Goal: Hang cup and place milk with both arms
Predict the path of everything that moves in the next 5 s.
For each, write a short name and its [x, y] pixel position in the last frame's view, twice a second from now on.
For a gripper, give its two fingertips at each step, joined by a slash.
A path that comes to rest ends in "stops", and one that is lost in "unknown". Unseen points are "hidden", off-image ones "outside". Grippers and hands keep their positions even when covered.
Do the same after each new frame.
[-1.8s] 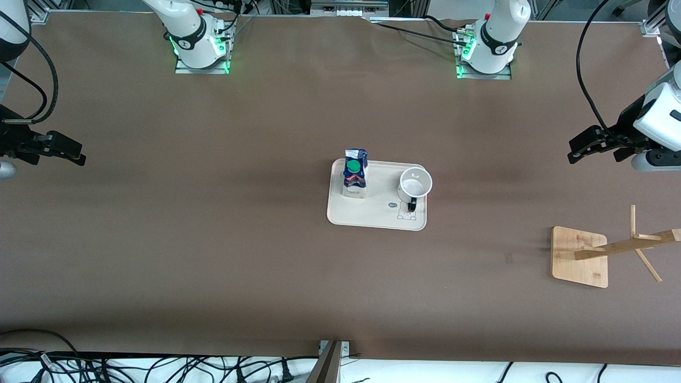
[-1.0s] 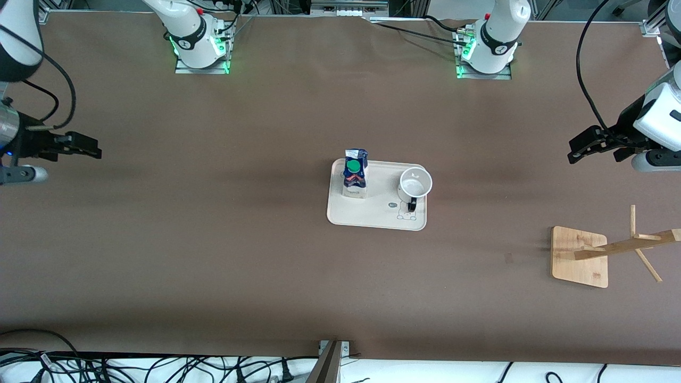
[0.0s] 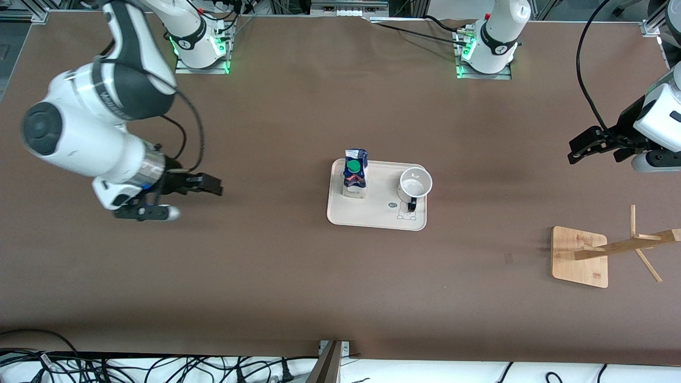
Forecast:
robot's right gripper: [186, 192]/[218, 192] [240, 187]/[273, 185] [283, 185]/[314, 188] [311, 178]/[341, 186] [324, 172]/[353, 180] [341, 163]/[371, 168] [342, 170]/[372, 174] [343, 169]/[373, 171] [336, 168]/[367, 168] [331, 164]/[361, 163] [342, 166]/[355, 166]

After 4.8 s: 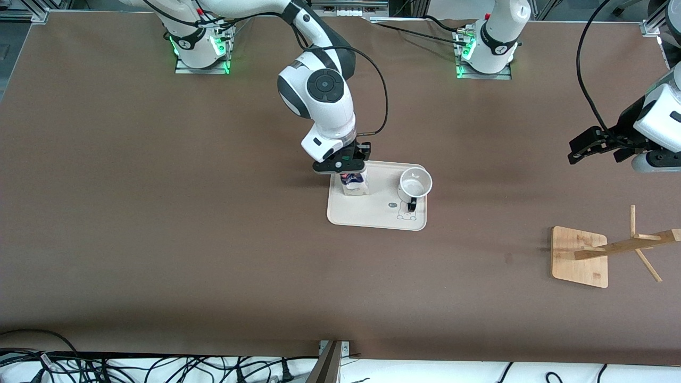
blue and white milk carton: [354, 171] [349, 173] [354, 171] [322, 154] [248, 160] [171, 151] [161, 162] [154, 173] [149, 182] [158, 186] [164, 185]
robot's left gripper: [572, 160]/[614, 158] [572, 160]/[614, 158] [572, 160]/[614, 158] [572, 160]/[614, 158] [572, 160]/[614, 158] [568, 163]/[609, 161] [517, 177]/[555, 180] [459, 186]/[492, 191] [409, 177]/[439, 181] [392, 180]/[414, 183] [400, 183]/[402, 184]
robot's right gripper: [337, 165]/[357, 165] [344, 167]/[352, 167] [348, 165]/[356, 165] [327, 140]/[336, 141] [244, 146]/[254, 148] [160, 138]/[171, 139] [110, 147]/[120, 147] [126, 161]/[135, 162] [138, 174]/[146, 175] [147, 178]/[154, 178] [156, 179]/[163, 180]

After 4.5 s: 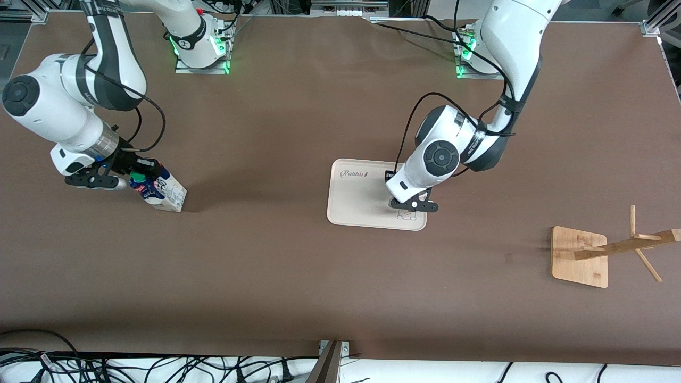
blue and white milk carton: [159, 186] [165, 185] [171, 185] stops
white smiley mug with black handle: hidden hidden hidden [507, 206] [558, 206] [603, 207] [625, 211] [633, 218] [639, 221] [629, 229] [624, 236]
robot's left gripper: [393, 181]/[413, 183] [400, 184]/[402, 184] [417, 186]/[419, 186] [503, 203]/[505, 203] [562, 205]/[564, 205] [594, 202]/[597, 202] [614, 205]/[616, 204] [618, 210]/[621, 209] [628, 209]/[632, 209] [617, 213]/[647, 214] [580, 189]/[622, 195]
robot's right gripper: [147, 178]/[155, 178] [157, 179]/[164, 179] [163, 177]/[171, 177] [166, 174]/[173, 174] [166, 174]/[174, 174] [153, 174]/[180, 172] [118, 159]/[148, 154] [67, 142]/[106, 136] [47, 150]/[87, 149] [35, 160]/[77, 158] [36, 154]/[82, 151]

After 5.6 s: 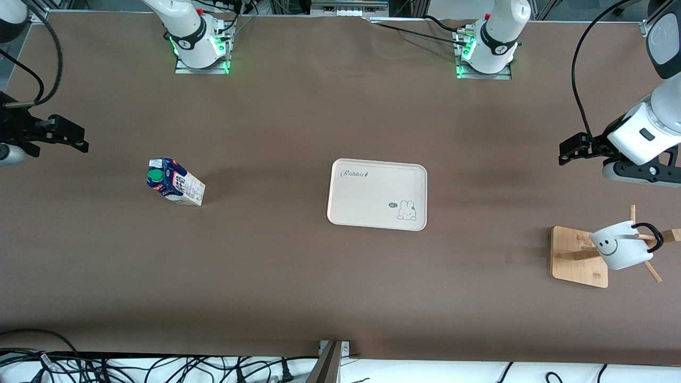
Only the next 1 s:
robot's right gripper: [40, 152]/[85, 149] [28, 150]/[72, 148] [20, 149]/[65, 148]

